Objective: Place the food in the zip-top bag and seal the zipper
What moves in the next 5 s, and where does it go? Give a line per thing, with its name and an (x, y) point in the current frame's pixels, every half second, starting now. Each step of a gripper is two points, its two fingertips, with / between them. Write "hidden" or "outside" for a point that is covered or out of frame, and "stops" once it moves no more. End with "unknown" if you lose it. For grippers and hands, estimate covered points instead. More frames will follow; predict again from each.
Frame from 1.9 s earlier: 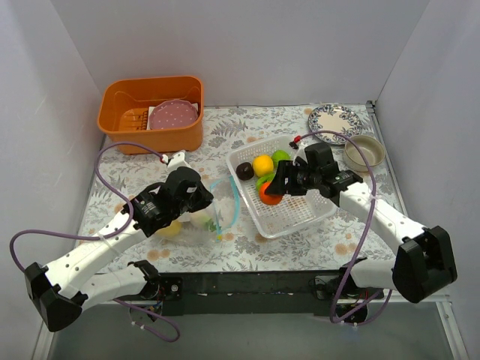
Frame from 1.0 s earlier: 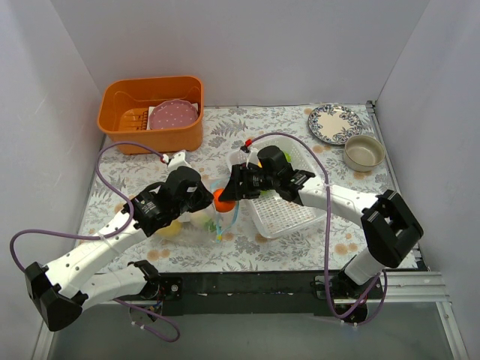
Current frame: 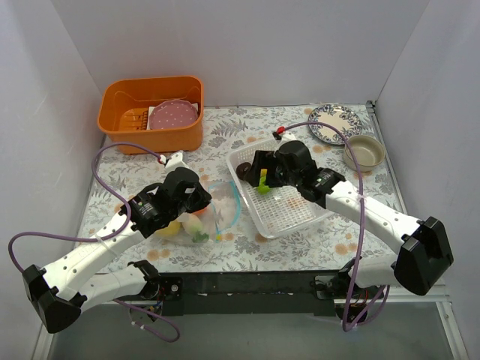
green star fruit: (266, 184) (266, 184) (266, 184) (268, 184) (268, 186) (278, 195) (264, 194) (243, 201) (223, 208) (212, 217) (212, 217)
robot's right gripper: (246, 177)/(267, 176) (264, 174)/(287, 176) (266, 183)/(286, 186) (263, 177)/(282, 182) (266, 181)/(277, 183) (275, 191)/(285, 192) (261, 188)/(271, 188) (238, 201)/(247, 198) (217, 204)/(228, 201) (219, 198)/(238, 192) (257, 171)/(278, 172)

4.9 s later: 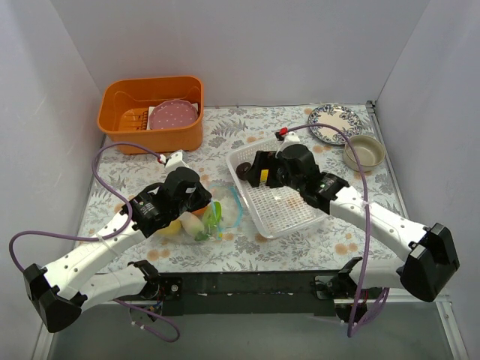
round yellow fruit: (264, 169) (264, 169) (265, 169) (266, 171) (270, 181) (274, 189) (276, 193) (276, 193) (273, 193) (254, 195) (227, 210)
robot's right gripper: (246, 175)/(268, 173) (260, 167)/(281, 171) (255, 161)/(275, 167) (260, 164)/(277, 169) (264, 176)/(280, 178) (265, 188)/(285, 188) (262, 182)/(283, 181) (267, 190)/(287, 189) (270, 190)/(285, 190) (248, 194)/(260, 192) (220, 211)/(231, 209)

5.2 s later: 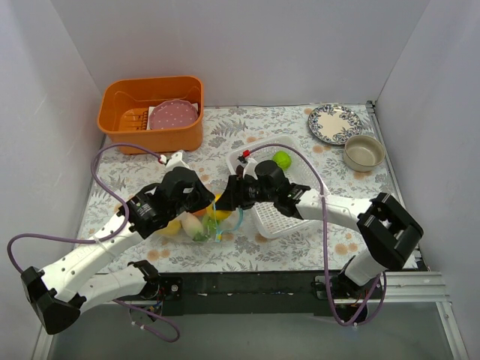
orange fruit: (199, 206) (199, 206) (199, 206) (203, 211) (209, 213) (209, 213) (209, 213) (209, 213) (209, 213) (208, 212) (205, 210)
green star fruit: (211, 220) (215, 219) (213, 216) (219, 226) (225, 227) (225, 227) (224, 227) (224, 227) (224, 227) (226, 223) (222, 216)
round yellow fruit: (219, 208) (205, 206) (192, 210) (187, 216) (187, 218) (187, 218) (187, 218) hidden hidden (187, 217) (186, 213)
white radish with green leaves: (193, 227) (196, 226) (195, 226) (201, 235) (205, 235) (205, 235) (205, 235) (205, 235) (205, 235) (206, 231) (201, 227)
robot's left gripper: (212, 196)/(214, 195) (207, 190)/(208, 189) (197, 188)/(199, 187) (176, 183)/(179, 180) (198, 191)/(214, 186) (225, 207)/(242, 209) (228, 214)/(240, 215) (231, 212)/(238, 212) (229, 213)/(231, 213) (220, 198)/(222, 198) (201, 186)/(203, 186)
robot's right gripper: (214, 206)/(225, 204) (201, 204)/(212, 201) (202, 203)/(216, 198) (228, 181)/(248, 177) (259, 174)/(282, 175) (264, 177)/(287, 178) (265, 177)/(286, 178) (265, 182)/(287, 183) (266, 183)/(288, 184) (266, 178)/(288, 180) (250, 174)/(270, 175)

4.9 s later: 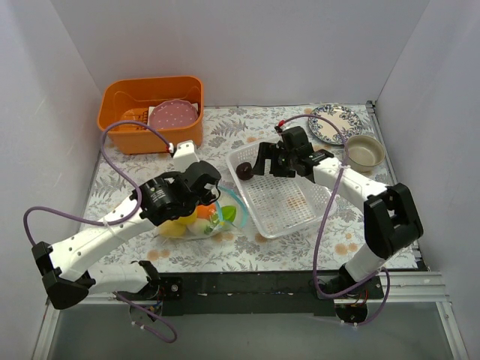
dark purple fruit: (245, 171) (245, 171) (245, 171) (245, 171) (247, 170) (245, 172) (245, 172) (249, 172) (254, 174) (255, 177) (246, 199)
robot's left gripper: (205, 188)/(207, 188) (210, 192)/(212, 192) (216, 196)/(218, 196) (217, 197)/(219, 196) (219, 197)/(221, 197) (219, 197)/(221, 197) (219, 197)/(220, 197) (219, 197)/(220, 197) (219, 197)/(220, 197) (218, 196)/(220, 196) (214, 192)/(216, 192)
robot's right gripper: (253, 172)/(273, 174) (241, 166)/(260, 169) (240, 167)/(258, 170) (240, 170)/(255, 172) (245, 178)/(252, 179) (246, 170)/(263, 171) (242, 170)/(259, 171) (243, 173)/(257, 173) (248, 175)/(261, 175) (249, 178)/(263, 177) (238, 204)/(251, 201)

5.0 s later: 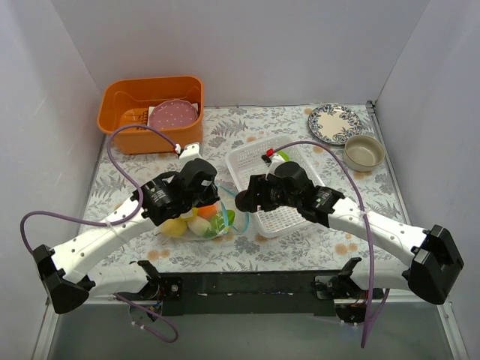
clear zip-top bag: (203, 213) (203, 212) (203, 211) (202, 210) (202, 209) (201, 207) (199, 206) (199, 205) (203, 195) (202, 192) (204, 196)
orange fruit: (207, 209) (207, 209) (208, 209) (207, 208) (206, 205) (205, 205) (201, 203) (203, 203) (207, 188) (204, 183) (210, 187)
green star fruit: (222, 220) (222, 220) (223, 219) (222, 216) (222, 210) (221, 212) (216, 209) (217, 210) (211, 196) (207, 191) (213, 196)
round yellow fruit: (187, 211) (187, 210) (188, 210) (187, 208) (186, 206) (185, 205) (180, 205) (182, 204) (192, 197) (188, 197) (192, 199)
dark purple fruit: (245, 201) (238, 202) (230, 203) (224, 210) (213, 217) (210, 217) (206, 215) (204, 216) (204, 212) stops
yellow pear: (174, 227) (175, 227) (176, 226) (176, 225) (177, 224) (176, 224) (173, 223) (174, 223) (189, 218) (192, 220) (187, 219)
white radish with green leaves: (201, 227) (201, 226) (202, 225) (201, 224) (199, 221) (196, 221) (193, 221) (193, 221) (202, 216) (207, 210) (208, 214)
robot's left gripper: (214, 192)/(216, 192) (215, 191)/(216, 191) (216, 189)/(217, 189) (212, 188)/(214, 187) (205, 186)/(207, 185) (200, 184)/(202, 183) (190, 181)/(192, 180) (186, 181)/(188, 180) (198, 183)/(201, 182) (192, 178)/(194, 177) (202, 187)/(205, 187)
robot's right gripper: (238, 204)/(252, 201) (233, 211)/(247, 208) (222, 206)/(235, 202) (211, 199)/(227, 194) (213, 188)/(233, 181) (228, 192)/(245, 187) (229, 209)/(246, 205) (233, 209)/(234, 208) (213, 177)/(213, 177) (212, 170)/(212, 170) (217, 178)/(217, 178)

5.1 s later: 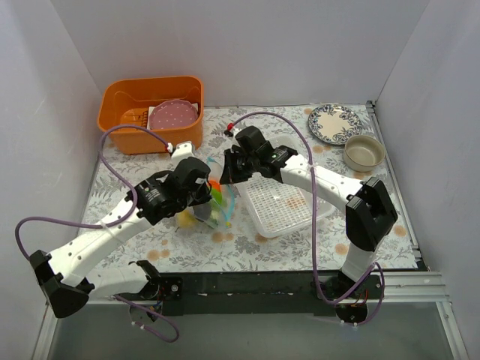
clear zip-top bag: (205, 197) (207, 196) (209, 195) (210, 195) (213, 195) (216, 195) (218, 197) stops
orange fruit: (211, 188) (215, 188) (216, 186) (219, 185) (221, 186) (222, 187) (224, 190) (227, 193) stops
green star fruit: (214, 197) (217, 199) (219, 198) (222, 197) (225, 198) (227, 199) (229, 201) (231, 204) stops
round yellow fruit: (193, 200) (196, 198) (199, 196) (201, 195) (203, 195) (205, 194) (205, 194) (208, 197) stops
dark purple fruit: (203, 210) (203, 208) (205, 207) (208, 206) (211, 208) (213, 209) stops
round green fruit: hidden hidden hidden hidden hidden (279, 160) (279, 160) (279, 161) (279, 162) (279, 164) (280, 173)
yellow pear: (187, 218) (187, 218) (190, 216) (193, 216) stops
white radish with green leaves: (208, 214) (209, 214) (211, 213) (214, 213) (217, 213) (219, 214) (219, 216) stops
robot's left gripper: (203, 191)/(208, 190) (198, 179)/(220, 174) (200, 178)/(216, 175) (211, 179)/(212, 179) (219, 184)/(221, 184) stops
robot's right gripper: (221, 182)/(221, 182) (225, 178)/(225, 178) (226, 174)/(226, 174) (231, 173)/(231, 173) (237, 172)/(252, 171) (268, 151)/(290, 152) (270, 159)/(291, 160) (268, 159)/(288, 159) (270, 159)/(289, 158) (271, 160)/(287, 160) (272, 170)/(288, 169)

